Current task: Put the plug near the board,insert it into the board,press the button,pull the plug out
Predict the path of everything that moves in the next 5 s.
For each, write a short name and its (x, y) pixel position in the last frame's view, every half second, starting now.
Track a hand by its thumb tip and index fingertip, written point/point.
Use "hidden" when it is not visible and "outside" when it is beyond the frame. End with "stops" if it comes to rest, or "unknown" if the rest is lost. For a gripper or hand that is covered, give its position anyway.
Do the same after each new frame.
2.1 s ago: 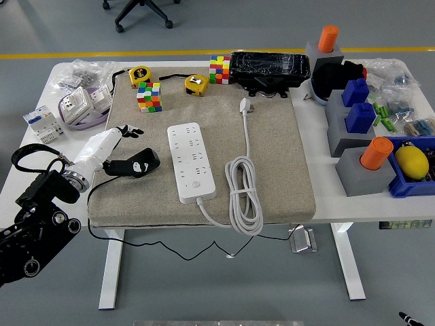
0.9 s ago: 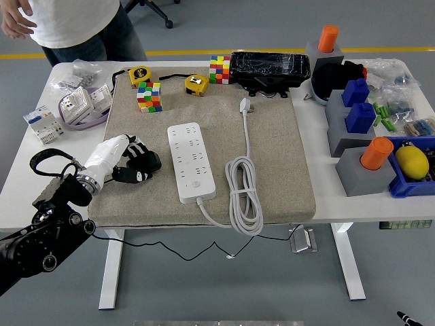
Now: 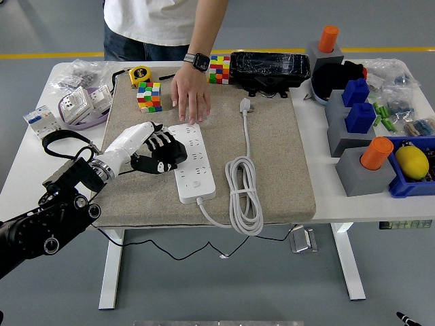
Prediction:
black power adapter plug: (170, 153) (170, 157) (166, 158) stops
left robot hand: (176, 166)/(173, 139) (176, 169)/(174, 141) (172, 170)/(171, 143) (172, 171)/(170, 143) (170, 172)/(168, 144) (175, 169)/(171, 134) (178, 145)/(169, 109) (174, 142)/(161, 110) (168, 158)/(155, 130) (173, 169)/(158, 145) (189, 174)/(172, 151)
human hand on the left: outside (79, 7)/(73, 11) (78, 12)/(69, 15) (75, 13)/(66, 16) (75, 13)/(65, 16) (76, 14)/(67, 17) (78, 15)/(68, 17) (87, 18)/(79, 23) (100, 25)/(92, 29) (101, 34)/(93, 30) (101, 32)/(93, 29)

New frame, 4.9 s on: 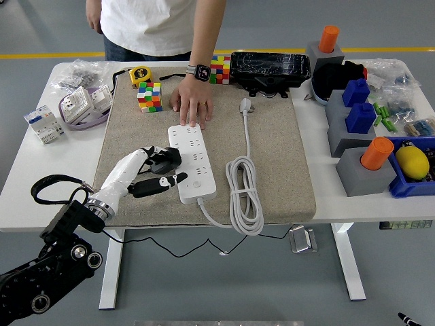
black power adapter plug: (166, 160) (173, 157) (176, 156) stops
left robot hand: (187, 175)/(170, 152) (197, 170)/(181, 148) (205, 167)/(192, 146) (215, 167)/(202, 145) (218, 170)/(206, 148) (220, 155)/(210, 134) (223, 172)/(215, 152) (210, 200)/(211, 180) (200, 200)/(205, 181) stops
human hand on the left: (101, 33)/(93, 29) (100, 32)/(93, 28) (99, 30)/(92, 27) (97, 31)/(90, 29) (97, 33)/(91, 31) (90, 45)/(85, 50) (87, 53)/(75, 60) (89, 64)/(54, 65) stops
human hand on the right: (175, 111)/(183, 125) (167, 122)/(182, 132) (168, 133)/(182, 135) (168, 133)/(181, 135) (167, 131)/(182, 136) (171, 115)/(181, 125) (172, 116)/(183, 128) stops

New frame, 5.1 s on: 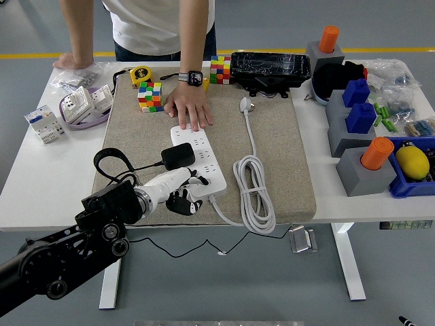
left robot hand: (202, 202)/(208, 183) (213, 160)/(211, 144) (199, 134)/(192, 128) (195, 134)/(187, 126) (205, 168)/(202, 153) (208, 199)/(210, 175) (201, 212)/(208, 179) (199, 215)/(207, 181) (212, 174)/(215, 146) (209, 148)/(200, 130) (201, 161)/(192, 133)

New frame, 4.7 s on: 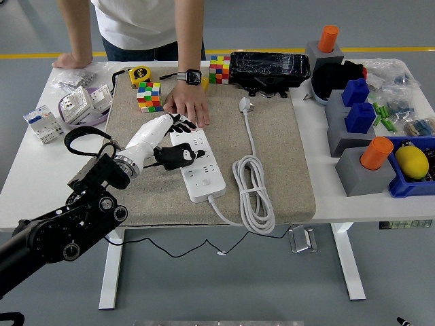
left robot hand: (205, 153)/(196, 127) (199, 166)/(189, 137) (193, 166)/(186, 140) (192, 164)/(186, 139) (193, 160)/(189, 138) (193, 156)/(190, 136) (191, 147)/(190, 130) (193, 142)/(187, 120) (198, 142)/(185, 111) (199, 142)/(186, 111) (199, 145)/(185, 114)
human hand on the left: (90, 64)/(52, 66) (90, 64)/(52, 66) (90, 64)/(52, 66) (90, 64)/(52, 66) (90, 64)/(53, 66) (90, 64)/(53, 66) (66, 50)/(54, 54) (100, 87)/(104, 97) (165, 149)/(170, 165) (164, 150)/(170, 164) (163, 150)/(158, 170)
human hand on the right: (169, 115)/(182, 128) (170, 116)/(182, 128) (170, 116)/(182, 128) (170, 116)/(182, 128) (170, 118)/(183, 131) (170, 119)/(184, 137) (171, 124)/(184, 140) (170, 131)/(182, 139) (168, 136)/(179, 139) stops

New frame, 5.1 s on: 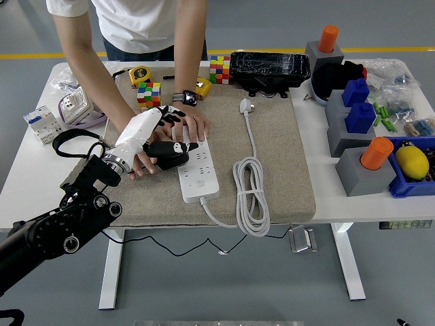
black power adapter plug: (172, 156) (172, 156) (172, 156) (172, 154) (161, 147) (151, 154) (148, 159) stops
left robot hand: (198, 145)/(185, 115) (188, 156)/(177, 128) (184, 163)/(175, 135) (183, 165)/(175, 138) (172, 158)/(164, 133) (162, 164)/(155, 140) (164, 159)/(152, 131) (155, 135)/(138, 108) (130, 115)/(116, 101) (118, 118)/(109, 109) (114, 123)/(105, 115)
human hand on the left: (162, 149)/(155, 171) (109, 92)/(105, 104) (95, 72)/(71, 80) (88, 63)/(51, 66) (89, 64)/(51, 66) (64, 21)/(65, 33) (73, 9)/(73, 20) (85, 9)/(77, 16) outside outside outside

